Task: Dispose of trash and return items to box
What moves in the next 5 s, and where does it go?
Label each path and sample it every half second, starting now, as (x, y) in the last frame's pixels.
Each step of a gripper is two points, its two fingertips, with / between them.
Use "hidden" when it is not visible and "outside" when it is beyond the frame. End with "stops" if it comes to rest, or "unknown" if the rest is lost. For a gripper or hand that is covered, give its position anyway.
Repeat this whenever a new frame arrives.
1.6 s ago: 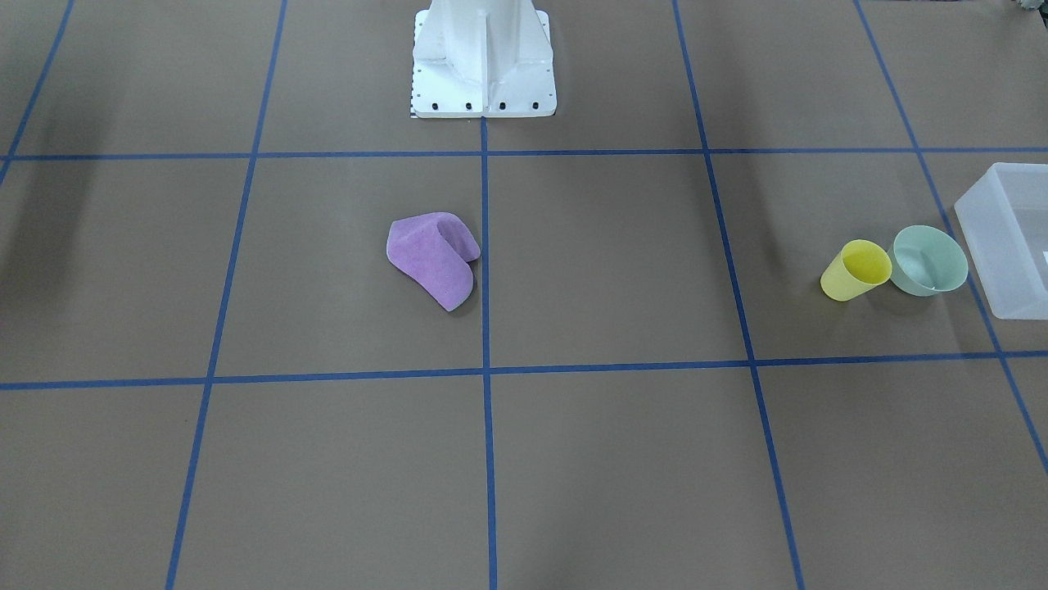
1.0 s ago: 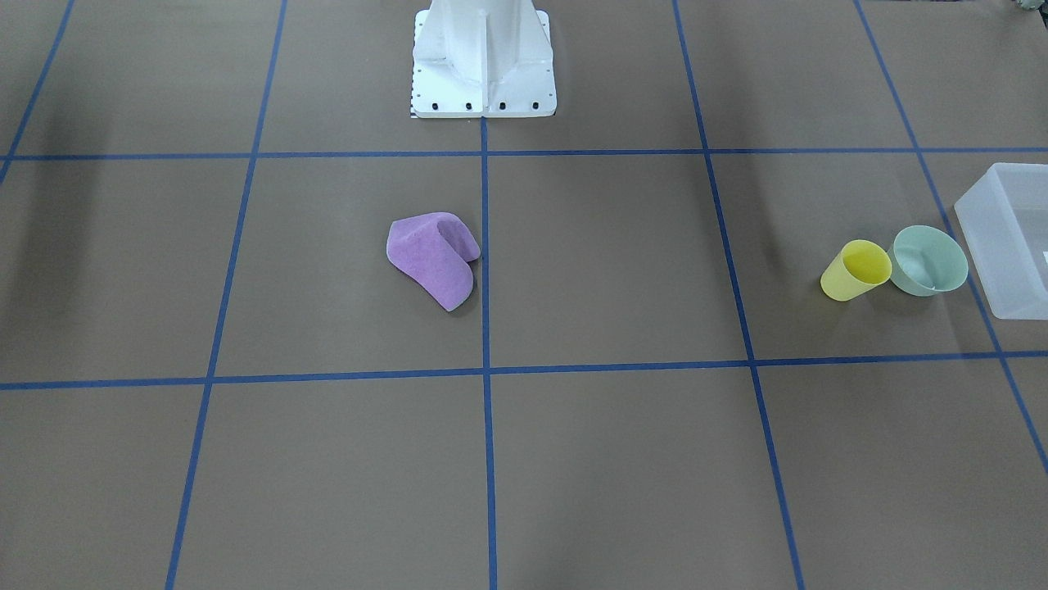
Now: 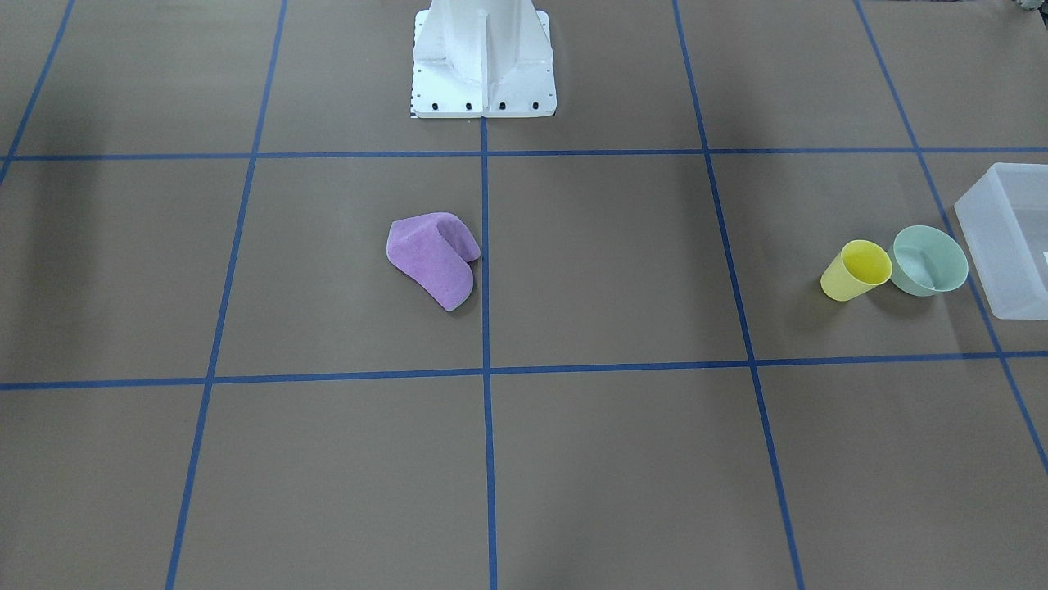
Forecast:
yellow cup: (855, 270) (855, 270) (855, 270) (855, 270) (853, 270) (851, 269) (850, 269) (922, 246) (1019, 215) hidden hidden
robot's left gripper: outside outside/(1000, 209) (974, 253)/(913, 245) (933, 286)/(881, 279) (918, 286)/(878, 279) (899, 281)/(868, 275) (879, 274)/(878, 274) (910, 249)/(909, 249) outside outside outside
robot's right gripper: outside outside (1, 230)/outside (9, 232)/outside (5, 234)/outside (4, 234)/outside (3, 236)/outside (4, 236)/outside stops

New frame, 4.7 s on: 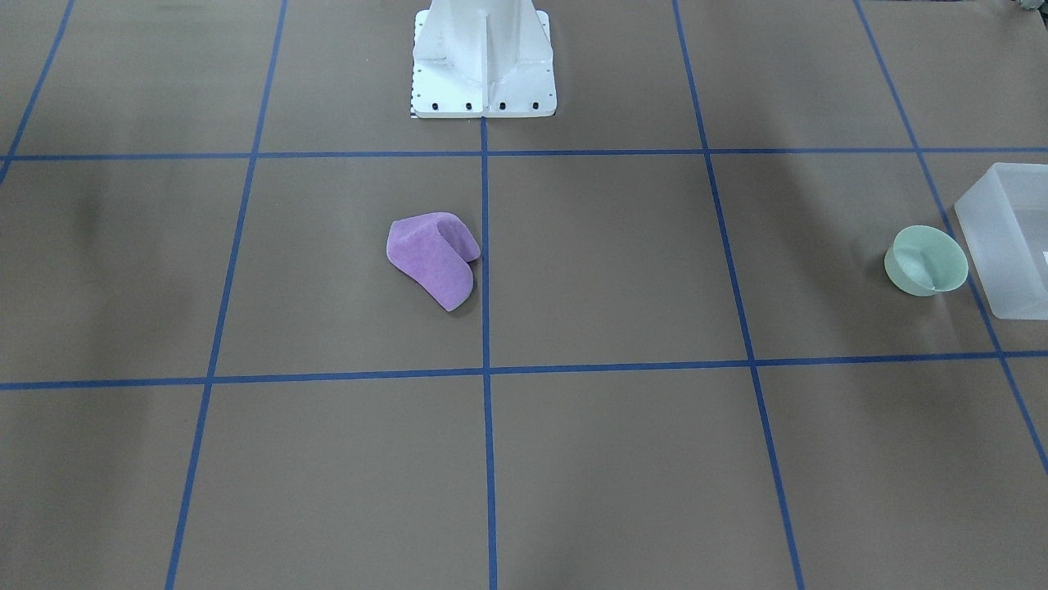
robot's left gripper: outside outside outside outside outside outside/(1046, 252) outside outside/(988, 273) (970, 302)/(914, 275) (965, 306)/(917, 273) (968, 292)/(925, 255)

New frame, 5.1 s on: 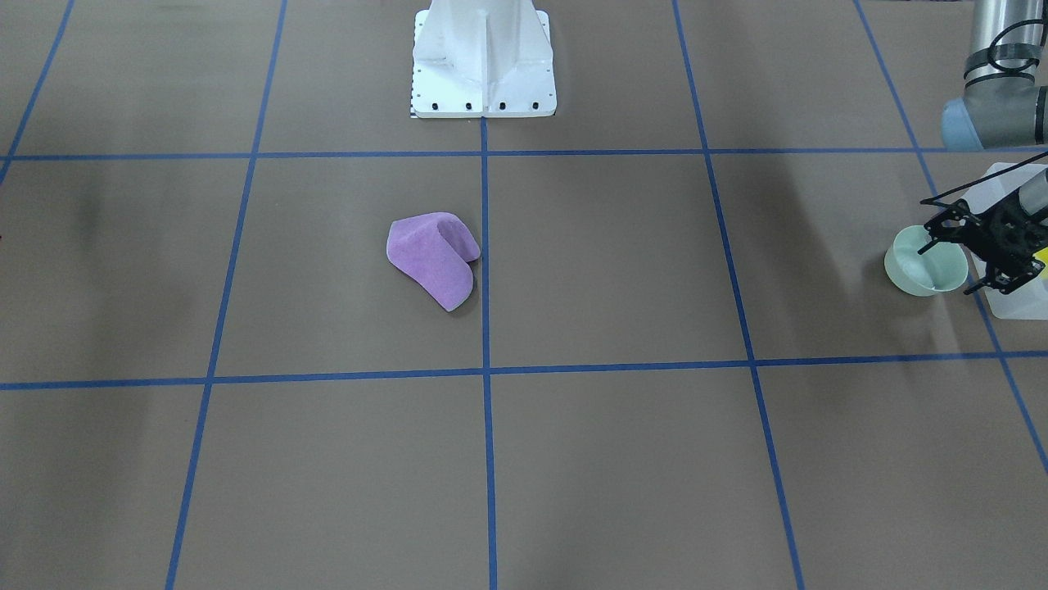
pale green bowl: (927, 261) (921, 259) (916, 257) (933, 249) (1013, 224) hidden hidden hidden hidden hidden hidden
robot's left gripper: (968, 291)/(925, 254) (962, 291)/(928, 261) (943, 283)/(939, 279) (967, 280)/(965, 279) outside outside outside outside outside outside outside

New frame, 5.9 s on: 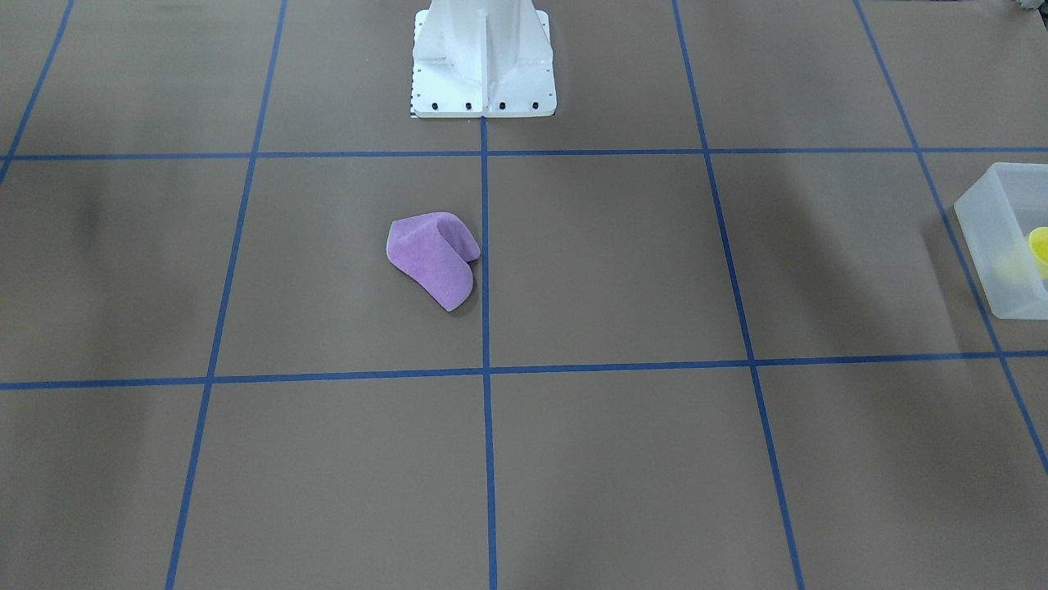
purple cloth: (434, 257) (434, 257) (434, 257) (434, 257) (434, 257) (434, 257) (434, 257) (434, 257) (428, 253) (418, 245) (255, 227)
robot's right gripper: (8, 242)/outside (9, 241)/outside (69, 233)/outside (275, 234)/(210, 235) (407, 197)/(347, 191) (456, 210)/(399, 199) (458, 225)/(407, 214) (454, 227)/(420, 220) (445, 223)/(443, 223) (414, 208)/(412, 208) (254, 210)/(252, 210)

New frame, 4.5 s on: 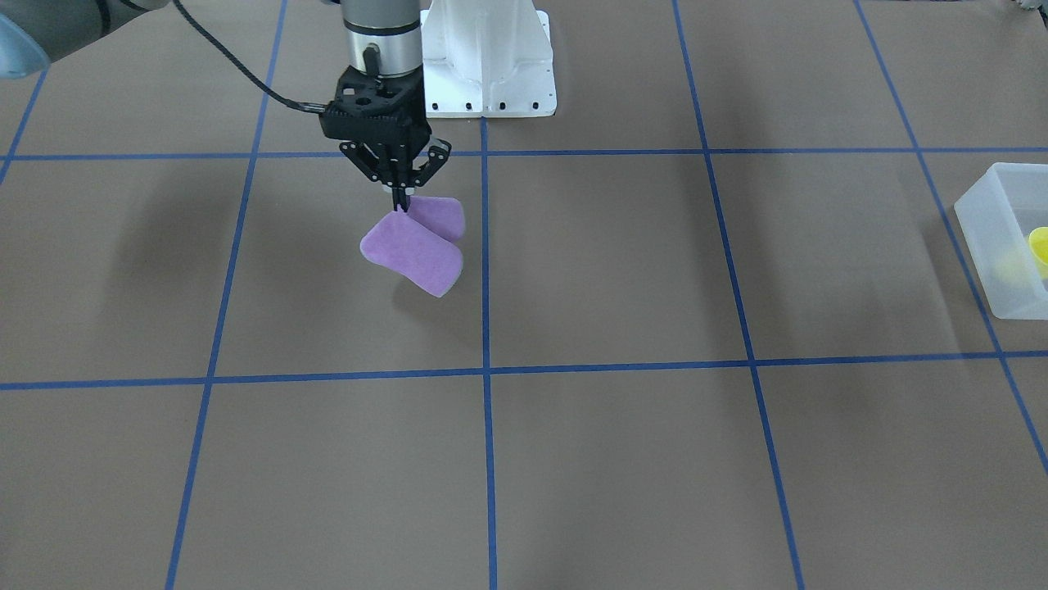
purple cloth: (418, 244) (248, 226) (79, 208) hidden hidden hidden hidden hidden hidden hidden hidden
robot's right gripper: (409, 208)/(407, 207) (245, 210)/(243, 210) (8, 184)/(5, 184) outside outside outside outside outside outside outside outside

